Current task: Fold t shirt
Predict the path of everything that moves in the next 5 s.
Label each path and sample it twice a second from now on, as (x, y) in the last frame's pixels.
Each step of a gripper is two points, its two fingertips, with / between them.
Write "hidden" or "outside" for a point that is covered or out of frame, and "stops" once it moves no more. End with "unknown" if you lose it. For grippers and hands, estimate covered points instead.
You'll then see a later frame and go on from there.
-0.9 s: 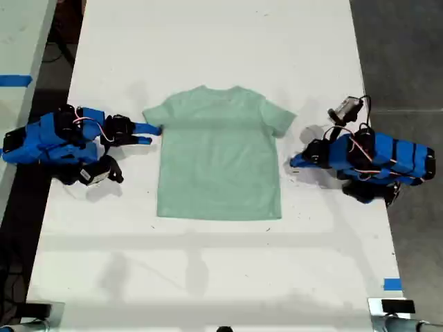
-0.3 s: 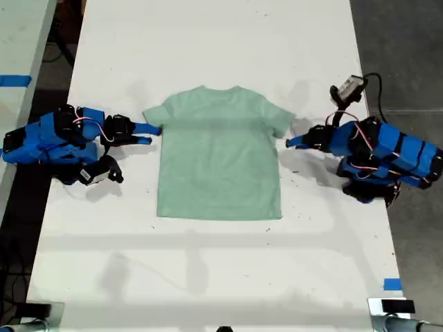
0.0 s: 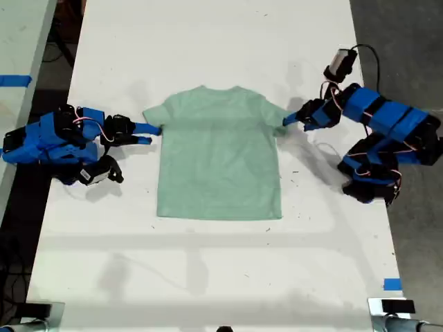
robot's right gripper: (302, 124)/(317, 130) (294, 117)/(301, 120) (243, 121)/(245, 121) (273, 128)/(275, 128) (288, 151)/(289, 152) stops

